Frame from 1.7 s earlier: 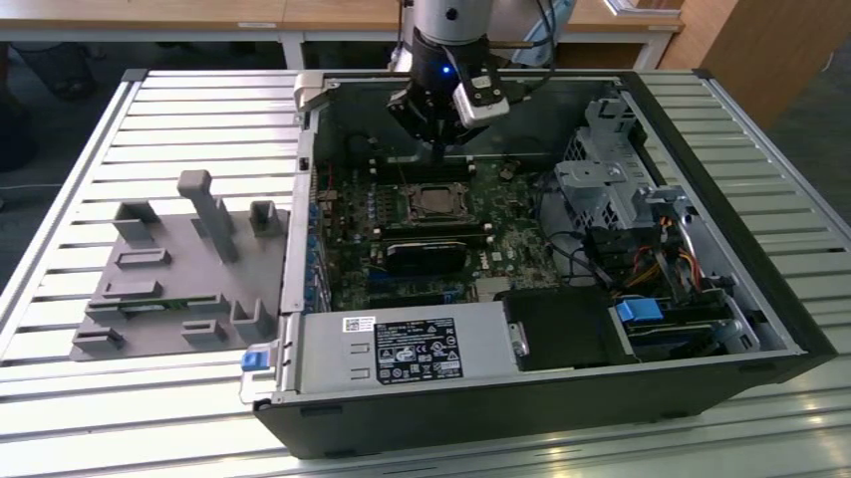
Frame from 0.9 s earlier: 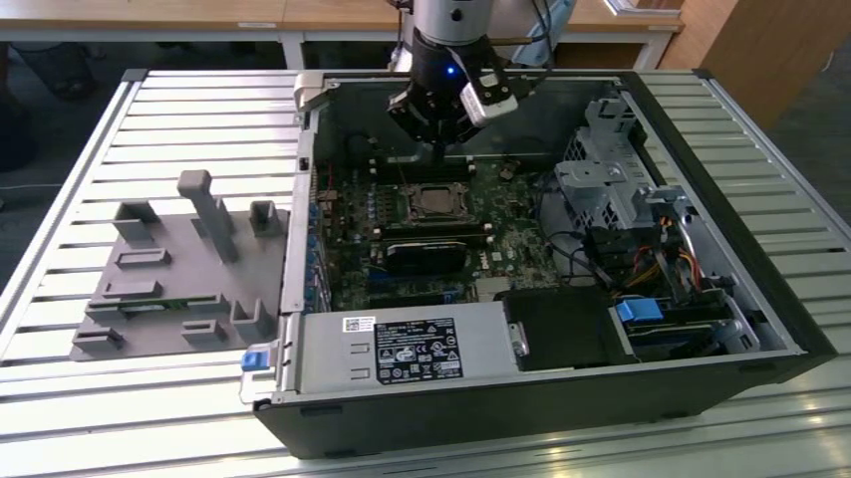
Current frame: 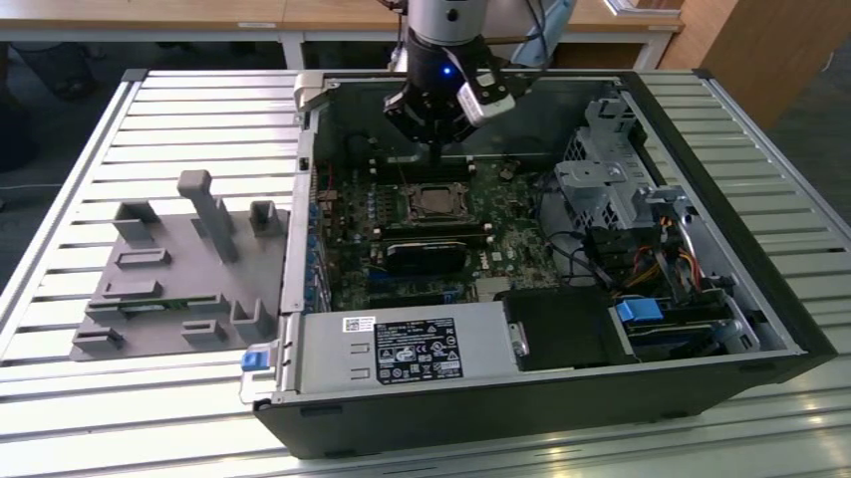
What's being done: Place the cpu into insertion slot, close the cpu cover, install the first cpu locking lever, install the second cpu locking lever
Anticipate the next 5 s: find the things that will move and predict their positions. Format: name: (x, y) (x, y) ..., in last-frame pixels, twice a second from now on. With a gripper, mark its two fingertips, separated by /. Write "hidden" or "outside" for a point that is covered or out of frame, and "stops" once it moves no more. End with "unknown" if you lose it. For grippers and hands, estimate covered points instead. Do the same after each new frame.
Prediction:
gripper: (433, 173)/(433, 173) (425, 173)/(424, 173) (417, 174)/(417, 174) (412, 174)/(412, 174) (405, 175)/(404, 175) (397, 176)/(397, 176) (392, 177)/(391, 177) (388, 177)/(388, 177) stops

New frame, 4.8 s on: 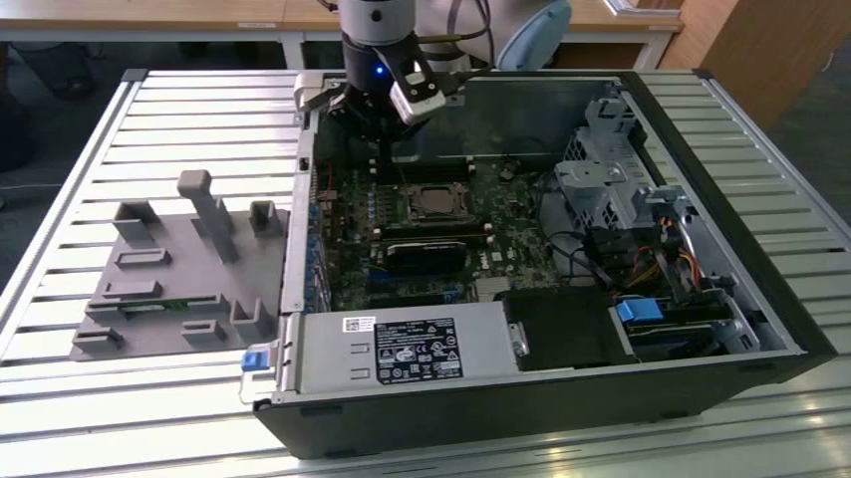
metal cpu locking lever: (403, 174) (403, 174) (403, 174) (403, 174) (404, 173) (405, 173) (410, 173) (417, 173) (424, 174) stops
gripper: (387, 171)/(386, 171) (388, 171)/(388, 171) (390, 170)/(390, 170) (393, 170)/(392, 170) (395, 170)/(395, 170) (398, 170)/(398, 170) (401, 170)/(401, 170) (405, 170)/(405, 170) stops

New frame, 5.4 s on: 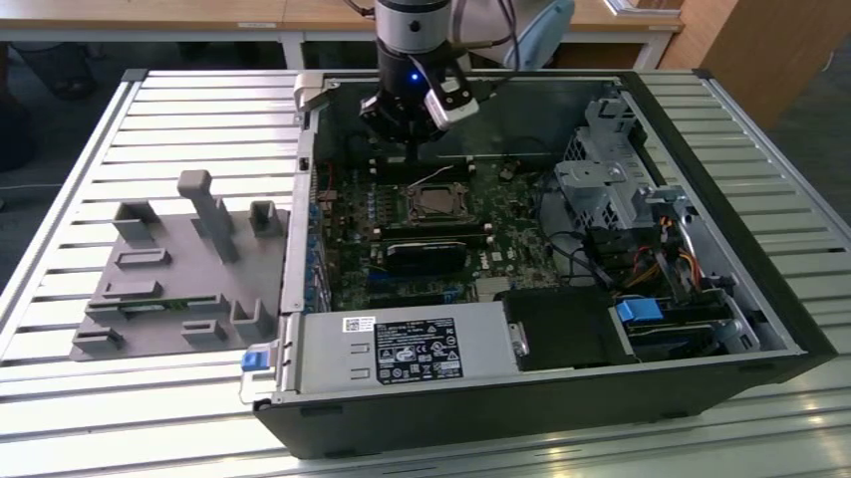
gripper: (412, 170)/(412, 170) (417, 172)/(417, 172) (422, 173)/(422, 173) (425, 174)/(425, 174) (427, 174)/(427, 174) (429, 174)/(429, 174) (431, 175)/(430, 175) stops

